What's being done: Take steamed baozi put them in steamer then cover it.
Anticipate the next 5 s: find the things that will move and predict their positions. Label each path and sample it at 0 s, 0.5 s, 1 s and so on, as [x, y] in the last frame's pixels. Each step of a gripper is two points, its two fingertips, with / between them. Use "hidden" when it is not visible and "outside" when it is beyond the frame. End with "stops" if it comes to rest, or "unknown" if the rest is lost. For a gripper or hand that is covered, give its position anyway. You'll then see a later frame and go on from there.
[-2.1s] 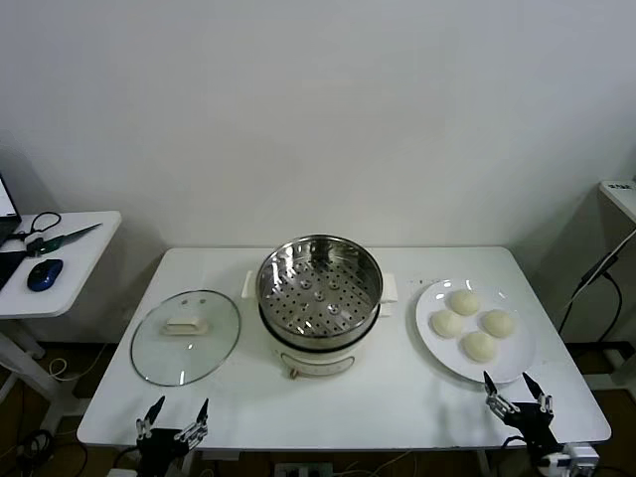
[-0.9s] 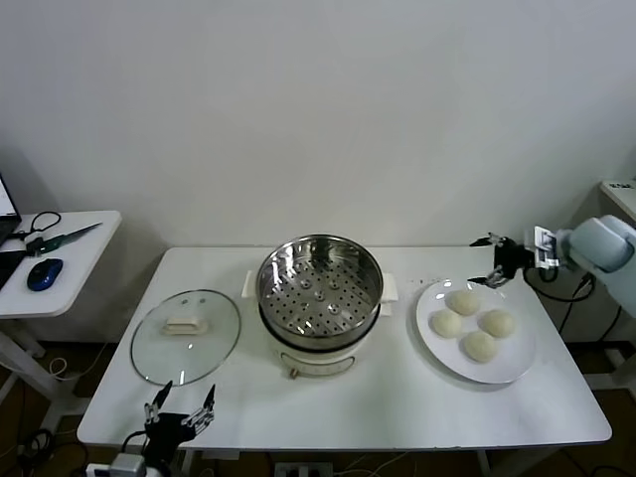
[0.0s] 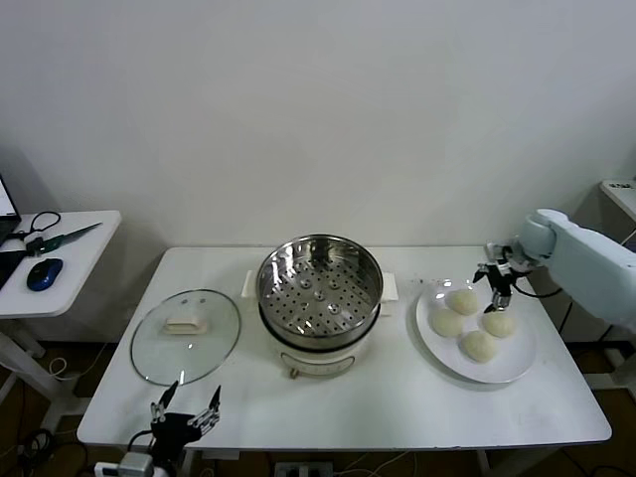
white baozi: [463, 302] [462, 301] [462, 301] [461, 288] [438, 267] [387, 264] [335, 261] [323, 265] [320, 270] stops
robot's right gripper: [474, 287]/[483, 317] [466, 286]/[473, 316] [465, 292]/[472, 317] [466, 281]/[472, 302] [391, 199]/[410, 218] [329, 244]/[357, 249] [313, 261]/[339, 264] [312, 268]/[338, 271] [307, 261]/[342, 265] [390, 228]/[424, 250] [460, 277]/[478, 312]

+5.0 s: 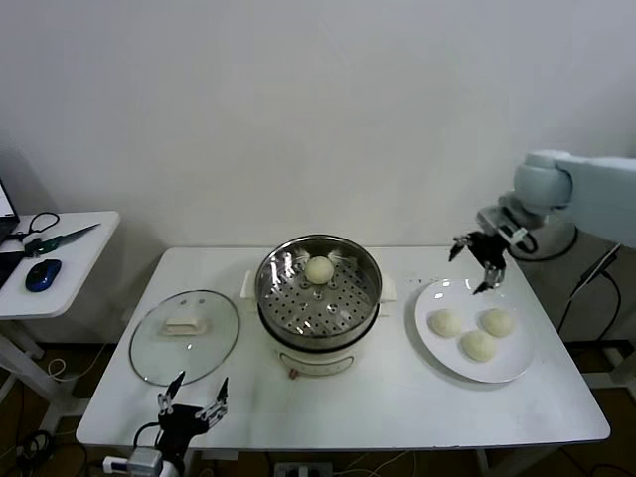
white baozi: [446, 323] [446, 323] [446, 323] [443, 322] [444, 296] [380, 243] [307, 272] [300, 279] [292, 285] [285, 291] [285, 291]
robot's left gripper: [185, 373]/[227, 378] [184, 374]/[226, 379] [182, 380]/[224, 384] [181, 382]/[222, 387] [181, 381]/[222, 385] [182, 373]/[225, 378] [177, 364]/[221, 369] [176, 361]/[219, 366] [175, 362]/[219, 367] [174, 360]/[218, 365] [170, 359]/[214, 363]
robot's right gripper: [460, 277]/[478, 312] [453, 294]/[463, 327] [445, 307]/[453, 338] [446, 312]/[453, 338] [436, 265]/[445, 291] [350, 236]/[359, 267] [301, 266]/[307, 297] [289, 276]/[292, 305] [290, 271]/[294, 306] [379, 235]/[390, 270] [482, 278]/[496, 314]

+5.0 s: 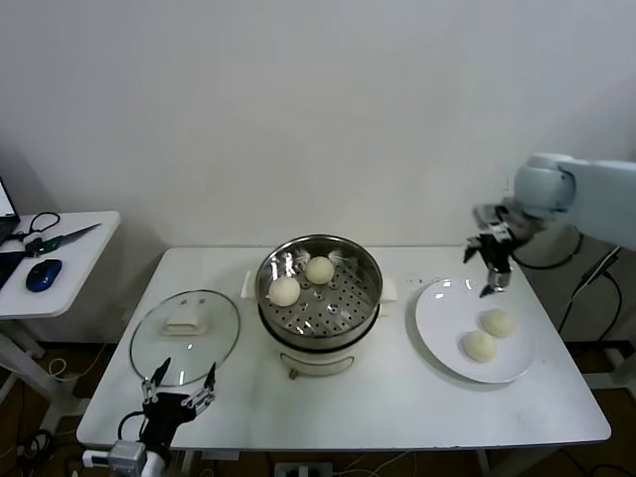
white baozi: [479, 346] [479, 346] [477, 343] [475, 341] [431, 319] [360, 283] [328, 280] [322, 298] [316, 315] stops
robot's right gripper: [482, 278]/[496, 314] [492, 320]/[504, 355] [481, 331]/[490, 365] [475, 334]/[482, 362] [446, 266]/[462, 293] [334, 251]/[366, 269] [297, 307]/[331, 313] [302, 323]/[335, 327] [296, 315]/[335, 323] [336, 267]/[373, 287] [456, 256]/[480, 289]

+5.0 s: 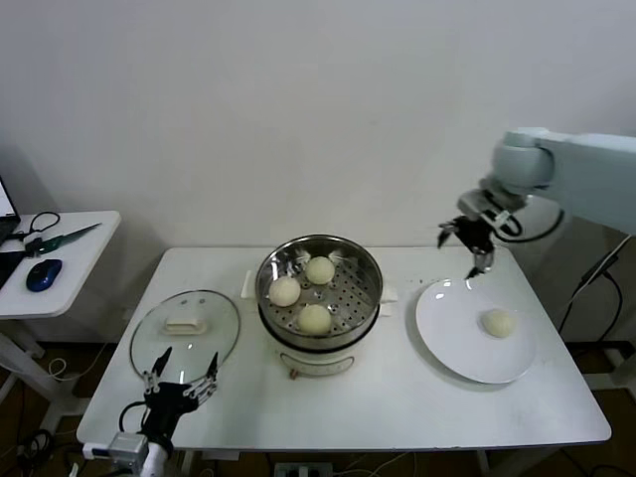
white baozi: [498, 323] [498, 323] [498, 323] [497, 320] [497, 318] [454, 264] [364, 252] [359, 270] [355, 287] [352, 295] [352, 295]
robot's left gripper: [171, 348]/[216, 352] [168, 354]/[213, 358] [166, 361]/[211, 364] [167, 363]/[212, 366] [164, 362]/[209, 365] [168, 358]/[213, 362] [166, 350]/[212, 354] [166, 349]/[212, 354] [166, 349]/[211, 354] [165, 351]/[211, 355] [162, 348]/[208, 350]
robot's right gripper: [456, 256]/[480, 289] [496, 285]/[512, 318] [494, 305]/[506, 337] [499, 311]/[510, 342] [497, 307]/[505, 332] [446, 237]/[455, 264] [362, 246]/[369, 276] [356, 274]/[362, 304] [354, 279]/[361, 311] [348, 268]/[355, 303] [352, 206]/[340, 240]

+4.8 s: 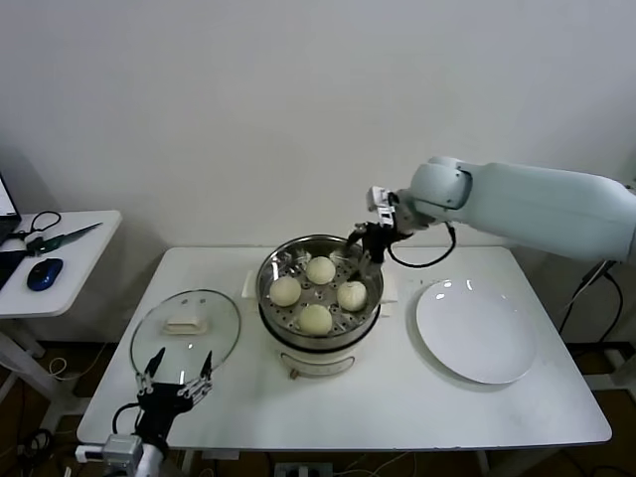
glass lid with white handle: [186, 337] [186, 337] [186, 337] [186, 337] [186, 337] [186, 337] [186, 337] [186, 337] [185, 338] [170, 318] [180, 285]
robot's left gripper: [166, 349]/[211, 352] [157, 337]/[204, 342] [155, 323]/[203, 334] [147, 312]/[178, 335] [161, 318]/[169, 342] [165, 309]/[171, 332] [174, 301]/[180, 323] [169, 311]/[172, 321] [172, 315]/[173, 317] [155, 298]/[157, 300] [138, 252]/[140, 255]
robot's right gripper: [348, 246]/[349, 282] [406, 177]/[380, 203] [484, 213]/[449, 228] [512, 325]/[473, 333] [512, 369]/[471, 373] [514, 384]/[472, 387] [514, 389]/[471, 392] [509, 388]/[467, 391] [504, 385]/[461, 388] [504, 381]/[461, 384] [502, 374]/[459, 376]

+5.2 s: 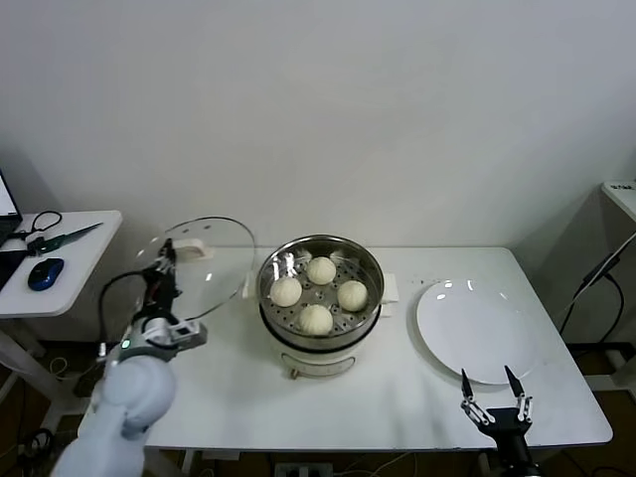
glass lid with white handle: [193, 270] [271, 272] [307, 276] [316, 281] [320, 283] stops
robot's left gripper: [159, 240]/[161, 242] [248, 237]/[250, 240] [297, 246]/[298, 249] [305, 251]/[306, 254] [308, 250]/[309, 253] [308, 254]/[308, 256] [312, 256]/[314, 267] [315, 240]/[330, 269] [255, 241]/[289, 266] [156, 284]/[203, 292] [165, 325]/[208, 328]
robot's right gripper: [502, 371]/[458, 374] [502, 365]/[459, 366] [503, 364]/[460, 365] [502, 366]/[459, 366] [504, 368]/[460, 368] [506, 366]/[462, 365] [506, 365]/[462, 363] [502, 361]/[459, 359] [497, 353]/[454, 352] [496, 350]/[454, 349] [491, 357]/[450, 355]

